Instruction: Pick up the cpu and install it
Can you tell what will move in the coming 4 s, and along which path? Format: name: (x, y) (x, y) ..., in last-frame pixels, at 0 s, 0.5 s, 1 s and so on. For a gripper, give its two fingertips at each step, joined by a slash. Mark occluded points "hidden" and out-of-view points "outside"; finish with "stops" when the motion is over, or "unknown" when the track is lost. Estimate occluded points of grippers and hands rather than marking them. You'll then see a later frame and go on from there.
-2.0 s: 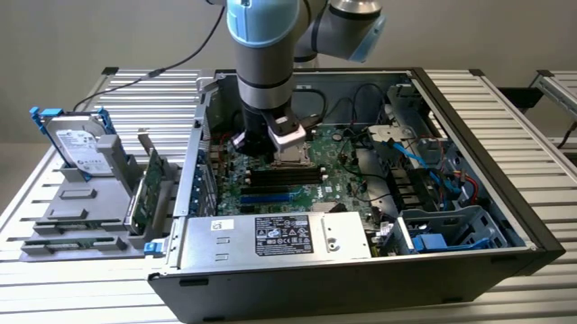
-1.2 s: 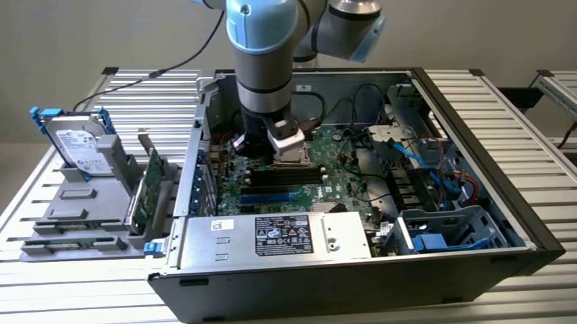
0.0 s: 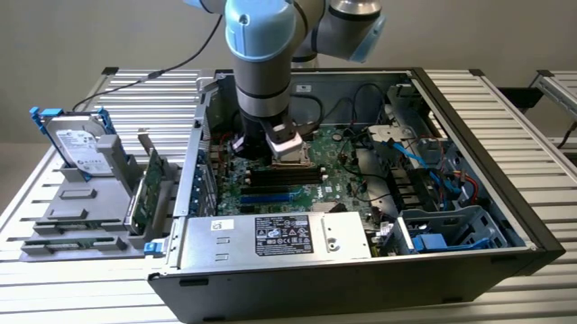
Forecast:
gripper: (267, 162)/(268, 162) (267, 163)/(267, 163) (266, 164)/(266, 164) (266, 165)/(266, 165) (266, 164)/(266, 164) (266, 160)/(266, 160) (266, 156)/(266, 156) (266, 153)/(266, 153) (267, 146)/(267, 146)

